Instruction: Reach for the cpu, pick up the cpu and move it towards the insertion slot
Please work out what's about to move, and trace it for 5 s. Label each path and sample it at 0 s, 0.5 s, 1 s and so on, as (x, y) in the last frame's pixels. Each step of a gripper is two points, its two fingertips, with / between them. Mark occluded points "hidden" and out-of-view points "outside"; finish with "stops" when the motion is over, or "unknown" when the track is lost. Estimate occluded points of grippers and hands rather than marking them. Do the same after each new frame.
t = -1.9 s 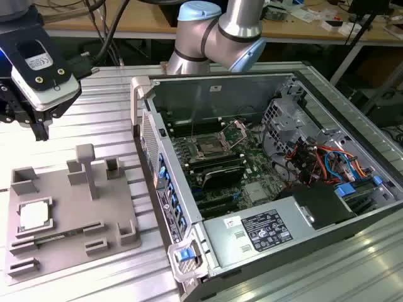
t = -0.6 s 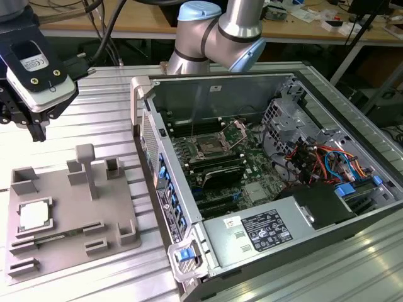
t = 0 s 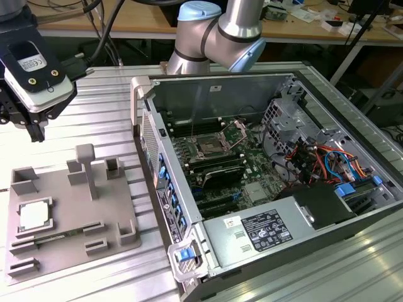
gripper: (41, 140)/(41, 140) (39, 140)/(39, 140) (38, 141)/(37, 141) (37, 141)/(36, 141) (36, 141)/(36, 141) (35, 141)/(35, 141) (34, 142)/(34, 142) (34, 142)/(33, 142) (33, 143)/(32, 143) stops

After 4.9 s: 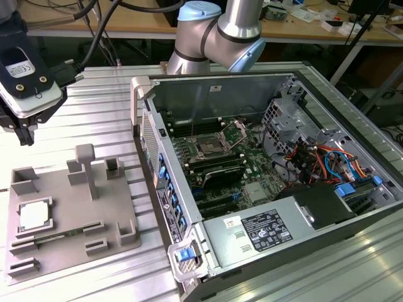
gripper: (31, 144)/(30, 144) (30, 144)/(29, 144) (29, 145)/(28, 145) (28, 145)/(27, 145) (27, 145)/(26, 145) (26, 146)/(25, 146) (25, 146)/(24, 146) (23, 147)/(22, 147) stops

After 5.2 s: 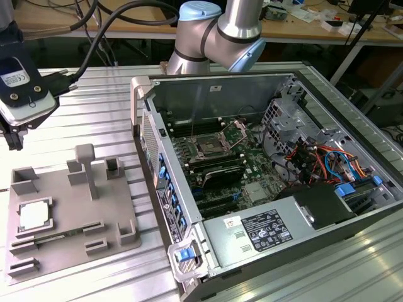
gripper: (20, 148)/(20, 148) (20, 148)/(19, 148) (19, 149)/(19, 149) (19, 149)/(18, 149) (15, 150)/(14, 150) (12, 150)/(12, 150) (12, 150)/(11, 150) (11, 150)/(11, 150) (11, 150)/(10, 150) (15, 155)/(15, 155) (14, 165)/(13, 165)

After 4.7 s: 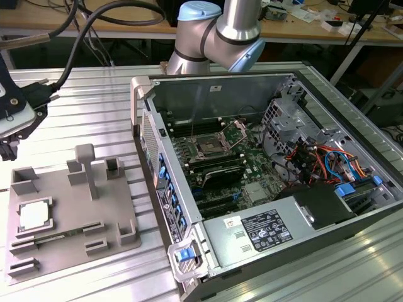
gripper: (14, 161)/(13, 161) (15, 167)/(14, 167) (19, 171)/(5, 173) (29, 172)/outside (34, 172)/outside (38, 172)/outside (40, 175)/outside (42, 179)/outside (41, 184)/outside (42, 188)/outside (44, 190)/(1, 200)

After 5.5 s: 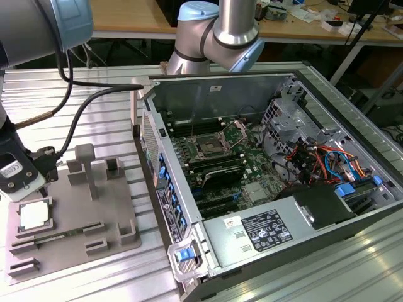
gripper: (46, 194)/(4, 203) (46, 194)/(4, 204) (46, 194)/(4, 204) (47, 195)/(5, 204) (48, 197)/(7, 207) (49, 200)/(8, 210) (51, 204)/(11, 213) (53, 207)/(14, 216) (54, 209)/(15, 218) stops

